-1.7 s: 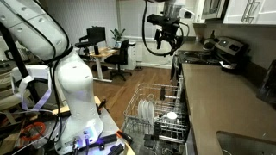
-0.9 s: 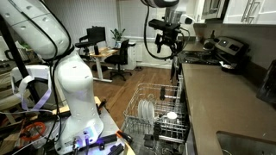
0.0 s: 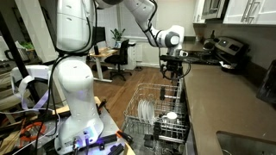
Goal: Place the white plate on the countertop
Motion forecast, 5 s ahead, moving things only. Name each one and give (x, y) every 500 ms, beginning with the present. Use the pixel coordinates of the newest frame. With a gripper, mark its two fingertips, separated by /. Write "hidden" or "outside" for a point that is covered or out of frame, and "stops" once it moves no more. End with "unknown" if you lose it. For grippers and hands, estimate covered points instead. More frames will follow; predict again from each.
gripper: (176, 81)/(164, 78) (176, 83)/(164, 81) (172, 88)/(161, 86) (166, 94)/(156, 92) (161, 97)/(152, 94) (160, 97)/(151, 95) (157, 100)/(148, 97) (155, 105)/(146, 101) (156, 107)/(147, 104) (153, 108)/(149, 106) (153, 106)/(152, 106)

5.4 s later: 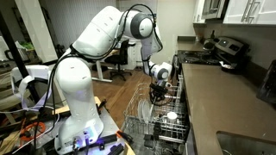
white plate: (151, 112) (153, 107) (158, 100) (162, 93) (168, 88) (174, 87) (181, 86) (190, 88) (200, 91) (206, 91) (207, 92)
gripper: (154, 105)/(153, 104) (154, 99)/(152, 98) (158, 92)/(156, 92) (161, 85)/(160, 85) (165, 81)/(163, 81) (170, 78)/(169, 78) (175, 77)/(173, 78) (183, 83)/(182, 84) (192, 84)/(191, 85) (198, 85)/(197, 86) (199, 89)/(195, 91)

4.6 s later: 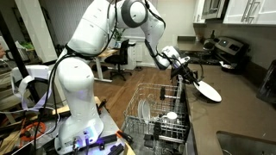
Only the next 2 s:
gripper: (199, 86)/(198, 87) (199, 89)/(195, 92) (202, 87)/(193, 91) (192, 84)/(182, 87) (176, 83)/(166, 84)

